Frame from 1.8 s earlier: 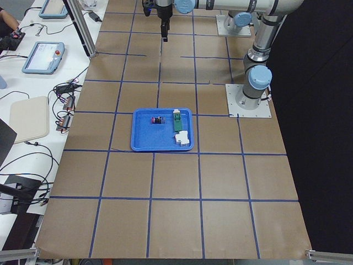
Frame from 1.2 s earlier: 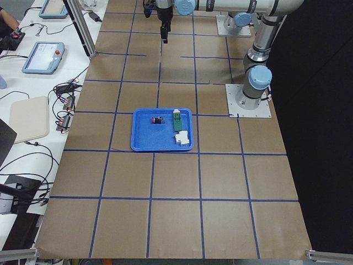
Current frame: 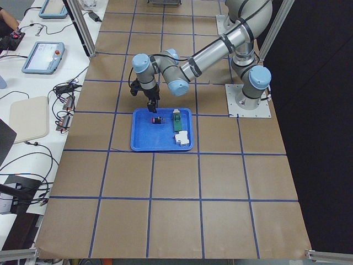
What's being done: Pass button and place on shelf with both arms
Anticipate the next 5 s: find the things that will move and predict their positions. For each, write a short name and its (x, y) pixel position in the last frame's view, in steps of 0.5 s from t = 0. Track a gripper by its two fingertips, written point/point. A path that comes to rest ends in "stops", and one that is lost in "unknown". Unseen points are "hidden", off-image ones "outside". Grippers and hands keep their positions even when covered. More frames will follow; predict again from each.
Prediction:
red and black push button: (158, 120) (158, 120) (158, 120) (153, 112) (148, 100) (148, 73) (148, 53) hidden hidden hidden hidden
robot's left gripper: (156, 113)/(159, 101) (160, 125)/(162, 114) (164, 125)/(165, 117) (163, 122)/(164, 117) (152, 106)/(155, 102) (148, 77)/(152, 74) (148, 55)/(153, 53) (148, 37)/(153, 36) (148, 28)/(153, 28) (153, 18)/(158, 18) (163, 4)/(168, 5)

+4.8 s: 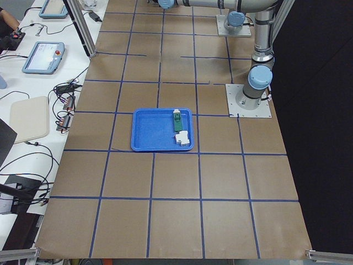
robot's left gripper: (160, 9)/(165, 10) (165, 0)/(170, 0) outside outside outside outside outside outside outside outside (166, 0)/outside

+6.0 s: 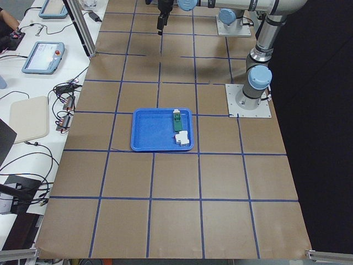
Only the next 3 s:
robot's left gripper: (160, 37)/(164, 28) (162, 40)/(165, 31) (163, 42)/(166, 33) stops

